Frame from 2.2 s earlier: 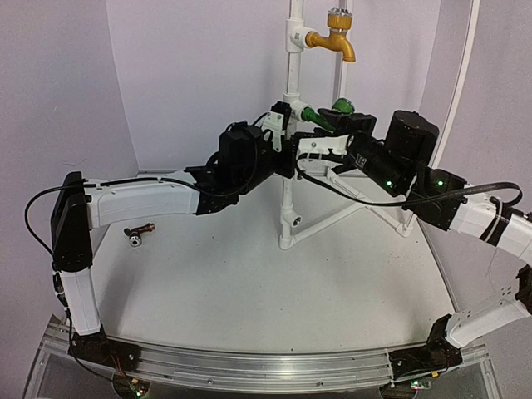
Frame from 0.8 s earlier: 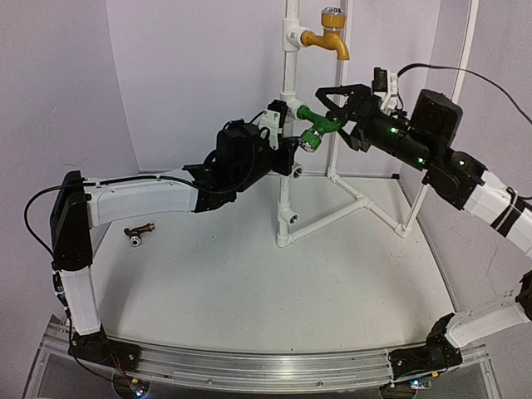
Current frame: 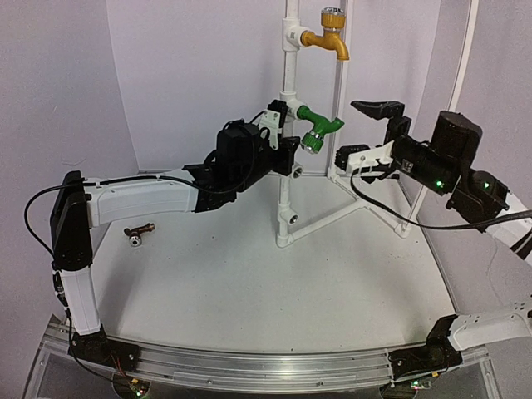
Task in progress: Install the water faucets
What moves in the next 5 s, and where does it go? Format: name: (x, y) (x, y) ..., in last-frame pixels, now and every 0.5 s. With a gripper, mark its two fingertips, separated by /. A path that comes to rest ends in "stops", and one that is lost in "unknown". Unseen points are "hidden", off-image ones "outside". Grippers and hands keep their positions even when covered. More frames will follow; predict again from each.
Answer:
green faucet: (318, 128) (318, 128) (320, 119) (325, 115) stops
brown faucet: (138, 234) (138, 234) (138, 234) (138, 234) (138, 234) (138, 234) (138, 234) (138, 234) (153, 231) (197, 223) (241, 214)
left gripper: (299, 141)/(288, 135) (300, 141)/(289, 135) (300, 141)/(289, 135) (302, 141)/(292, 135) (302, 141)/(291, 135) (282, 162)/(274, 156) (242, 191)/(241, 186) (123, 228)/(145, 224) (150, 234)/(156, 230) (196, 229)/(199, 223) (242, 224)/(242, 216)
right gripper: (352, 103)/(351, 157) (308, 115)/(315, 134) (304, 111)/(310, 124) (307, 112)/(310, 104) (342, 107)/(361, 101) (347, 176)/(357, 162) (334, 262)/(327, 239) (318, 286)/(308, 268) (318, 277)/(309, 257) (297, 270)/(300, 247) (277, 262)/(291, 238)

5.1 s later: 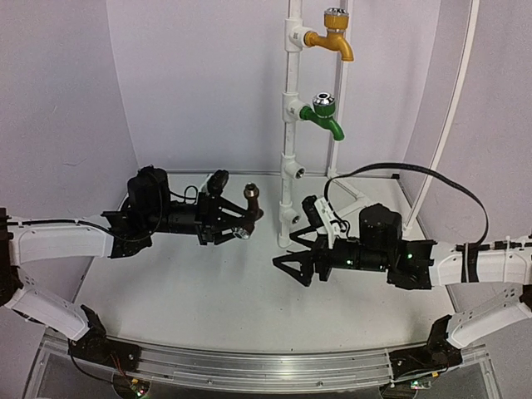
brown faucet: (250, 213) (265, 232) (268, 244) (273, 238) (280, 232) (280, 231) (278, 232) (280, 220) (286, 214) (300, 221) (313, 228)
left gripper: (251, 223)/(251, 214) (270, 241)/(267, 232) (271, 253)/(268, 242) (273, 245)/(271, 237) (262, 225)/(258, 218) (264, 216)/(260, 210) (273, 212)/(270, 207) (270, 197)/(268, 192) (265, 189)/(263, 184) (257, 192)/(255, 187) (276, 197)/(273, 192)
right gripper: (273, 261)/(289, 236) (274, 253)/(280, 229) (279, 251)/(277, 230) (280, 247)/(284, 232) (282, 240)/(288, 231) (278, 239)/(285, 229) (273, 240)/(282, 227) (273, 226)/(285, 214) (278, 218)/(291, 208) (290, 222)/(299, 213) (302, 230)/(308, 219)

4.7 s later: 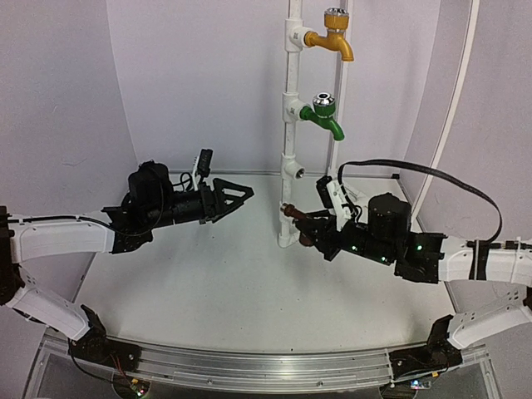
green faucet: (322, 115) (322, 115) (322, 115) (322, 115) (322, 115) (322, 115) (322, 115) (322, 115) (322, 115) (319, 113) (314, 109)
brown faucet: (306, 224) (320, 233) (321, 234) (323, 233) (325, 232) (324, 232) (324, 232) (337, 225) (340, 201) (343, 186) (336, 181)
yellow faucet: (332, 34) (332, 34) (332, 34) (332, 34) (332, 34) (332, 34) (332, 34) (332, 34) (332, 34) (329, 33) (322, 30)
left gripper: (254, 194)/(251, 189) (298, 201)/(294, 196) (311, 226)/(309, 220) (312, 219)/(310, 213) (312, 221)/(311, 213) (311, 222)/(311, 213) (308, 223)/(310, 213) (282, 206)/(282, 191) (284, 149)/(282, 145) (293, 145)/(289, 140) (295, 143)/(290, 137)
right gripper: (295, 224)/(303, 215) (308, 236)/(313, 223) (310, 239)/(315, 223) (311, 239)/(319, 218) (311, 229)/(316, 215) (308, 224)/(313, 214) (306, 225)/(311, 214) (320, 219)/(326, 214) (322, 191)/(324, 203) (325, 176)/(327, 188) (318, 171)/(320, 182)

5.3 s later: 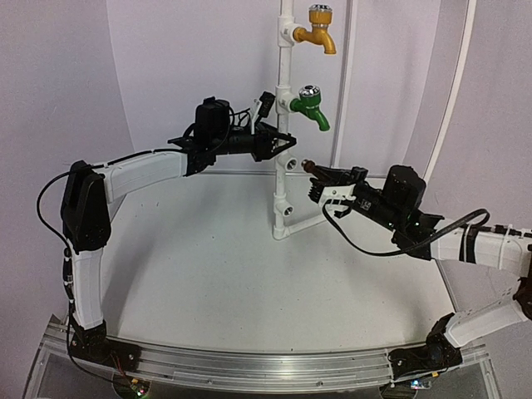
brown faucet: (332, 178) (321, 179) (318, 177) (316, 176) (314, 177) (311, 178) (308, 179) (308, 180) (310, 182) (313, 184) (322, 189)
right gripper: (313, 167)/(316, 179) (304, 169)/(306, 180) (301, 167)/(304, 178) (299, 166)/(302, 177) (298, 169)/(304, 170) (297, 172)/(306, 166) (300, 173)/(306, 165) (304, 174)/(306, 165) (306, 177)/(307, 167) (309, 181)/(311, 171) (314, 184)/(318, 175)

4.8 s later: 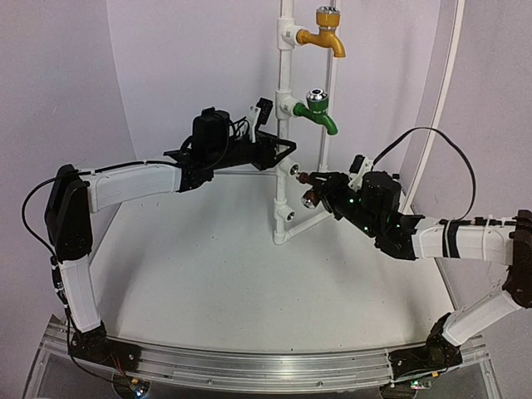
brown faucet: (315, 186) (322, 187) (322, 182) (322, 177) (321, 182) (321, 177) (319, 179) (317, 179) stops
left gripper: (297, 146)/(291, 141) (292, 155)/(287, 149) (286, 173)/(282, 163) (281, 191)/(277, 178) (286, 192)/(278, 178) (295, 190)/(289, 181) (295, 186)/(290, 178) stops
right gripper: (310, 183)/(313, 174) (313, 181)/(316, 176) (309, 173)/(312, 176) (305, 166)/(307, 177) (305, 173)/(306, 185) (305, 168)/(305, 179) (305, 169)/(303, 180) (302, 169)/(301, 180) (302, 167)/(301, 178) (302, 165)/(302, 176) (300, 167)/(305, 171)

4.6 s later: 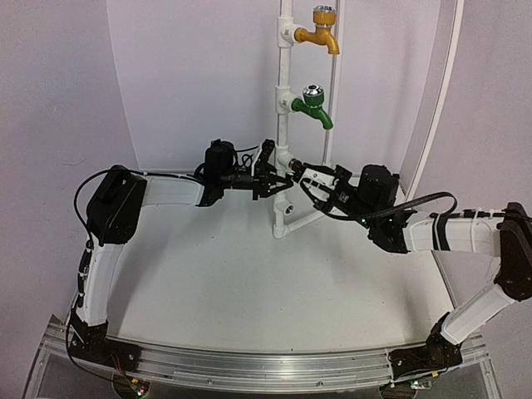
green faucet: (313, 106) (313, 104) (313, 102) (316, 103) (318, 104) (319, 104) (319, 103) (318, 103) (326, 112) (330, 117) (329, 112)
brown faucet: (316, 176) (315, 177) (313, 178) (312, 177) (311, 176) (310, 174) (309, 172) (309, 170) (308, 215) (306, 267) (311, 271)
yellow faucet: (321, 30) (320, 29) (319, 28) (323, 28) (325, 29) (327, 30) (326, 29) (325, 29) (337, 37) (343, 41) (339, 36)
left gripper: (293, 184)/(288, 175) (294, 183)/(289, 175) (294, 182)/(289, 175) (296, 182)/(291, 175) (297, 181)/(292, 175) (297, 182)/(292, 175) (297, 182)/(292, 174) (297, 181)/(292, 174) (301, 184)/(295, 177) (299, 190)/(293, 182) (292, 194)/(287, 188)
right gripper: (302, 165)/(302, 175) (300, 168)/(305, 169) (299, 171)/(308, 164) (302, 172)/(307, 164) (305, 173)/(307, 163) (308, 174)/(309, 163) (311, 174)/(310, 161) (311, 174)/(310, 161) (327, 187)/(335, 165) (336, 214)/(353, 185) (322, 243)/(334, 223)

